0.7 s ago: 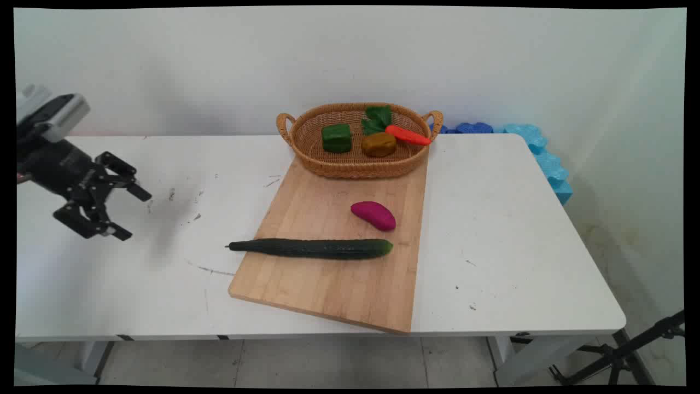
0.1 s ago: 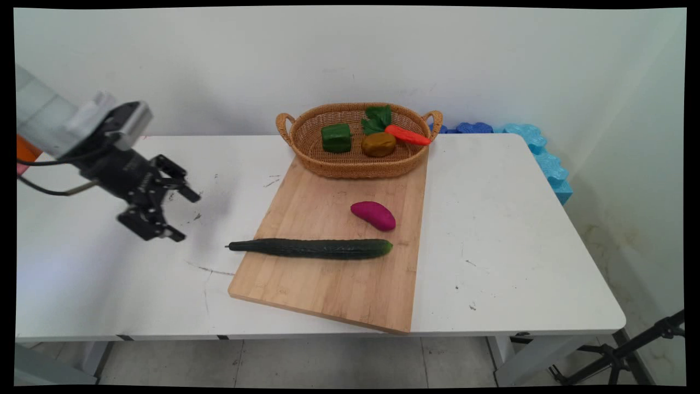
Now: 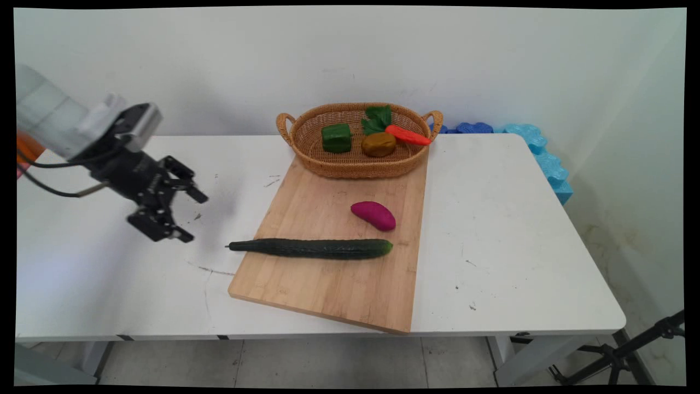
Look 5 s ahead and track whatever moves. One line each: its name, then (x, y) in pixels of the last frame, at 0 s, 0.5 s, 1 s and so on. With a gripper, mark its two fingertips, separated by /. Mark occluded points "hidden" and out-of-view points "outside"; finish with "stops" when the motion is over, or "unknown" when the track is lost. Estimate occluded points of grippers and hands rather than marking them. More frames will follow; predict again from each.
long green cucumber: (315, 248) (315, 248) (315, 248) (315, 248) (315, 248) (315, 248) (317, 243) (318, 231) (323, 204) (330, 159) (333, 141)
black robot gripper: (207, 200)/(192, 240) (252, 206)/(241, 246) (290, 212)/(282, 251) (310, 217)/(304, 255) (320, 225)/(316, 259) (327, 235)/(325, 261) (329, 236)/(327, 254) (330, 224)/(329, 242) (335, 199)/(334, 216) (342, 154)/(342, 169) (345, 136)/(345, 151)

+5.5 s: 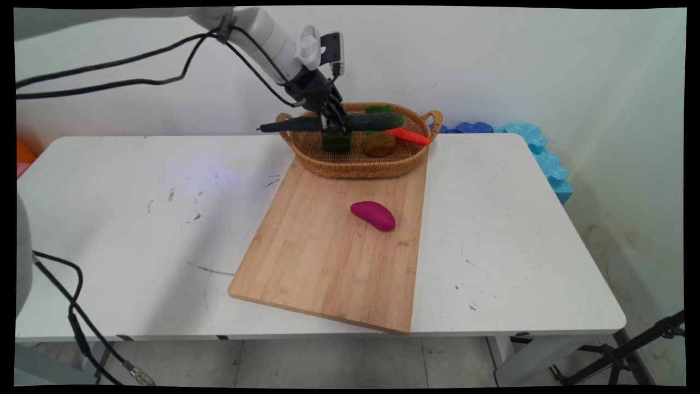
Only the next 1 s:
long green cucumber: (337, 123) (339, 131) (340, 156)
black robot gripper: (349, 119)/(348, 132) (351, 125)/(350, 139) (355, 124)/(353, 152)

